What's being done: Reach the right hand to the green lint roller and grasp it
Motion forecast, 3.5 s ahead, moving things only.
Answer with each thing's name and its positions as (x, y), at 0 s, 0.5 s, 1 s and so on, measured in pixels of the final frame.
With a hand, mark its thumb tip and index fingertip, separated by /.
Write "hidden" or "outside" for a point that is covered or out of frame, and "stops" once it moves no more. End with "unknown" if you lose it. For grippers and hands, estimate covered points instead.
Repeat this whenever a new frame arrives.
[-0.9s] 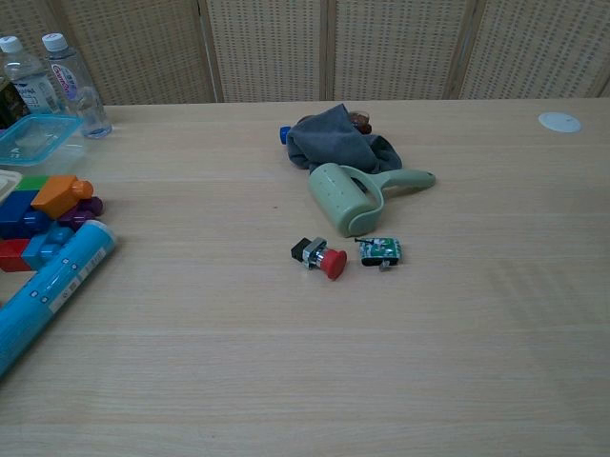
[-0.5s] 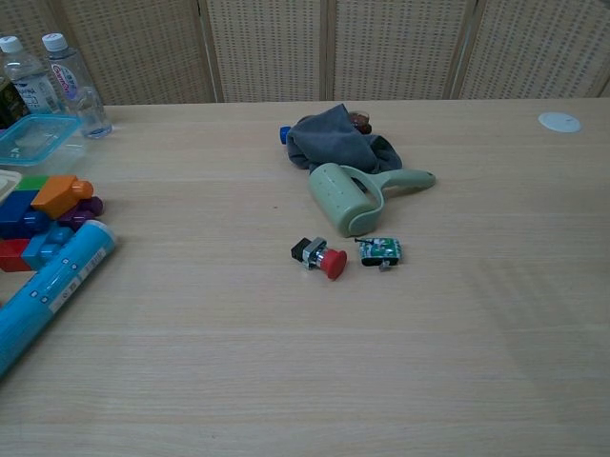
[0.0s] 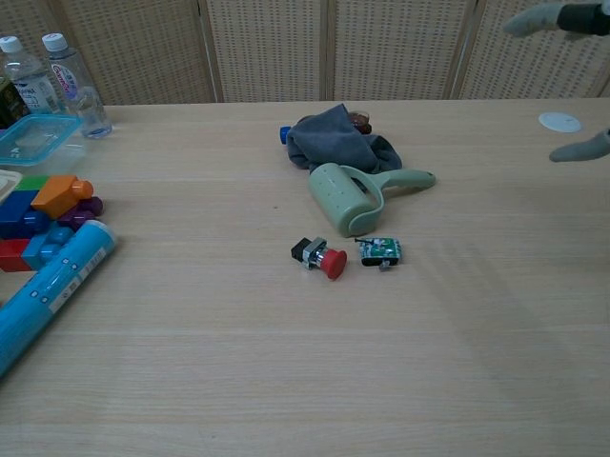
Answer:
green lint roller: (360, 195) (360, 195) (360, 195) (360, 195) (359, 196) (365, 192) (374, 164) (401, 39)
five-fingered robot hand: (551, 157)/(504, 29) (454, 170)/(410, 83) (400, 205)/(355, 139) (381, 215)/(337, 162) (379, 210)/(352, 182) (382, 200)/(366, 190) (393, 166)/(376, 157) outside

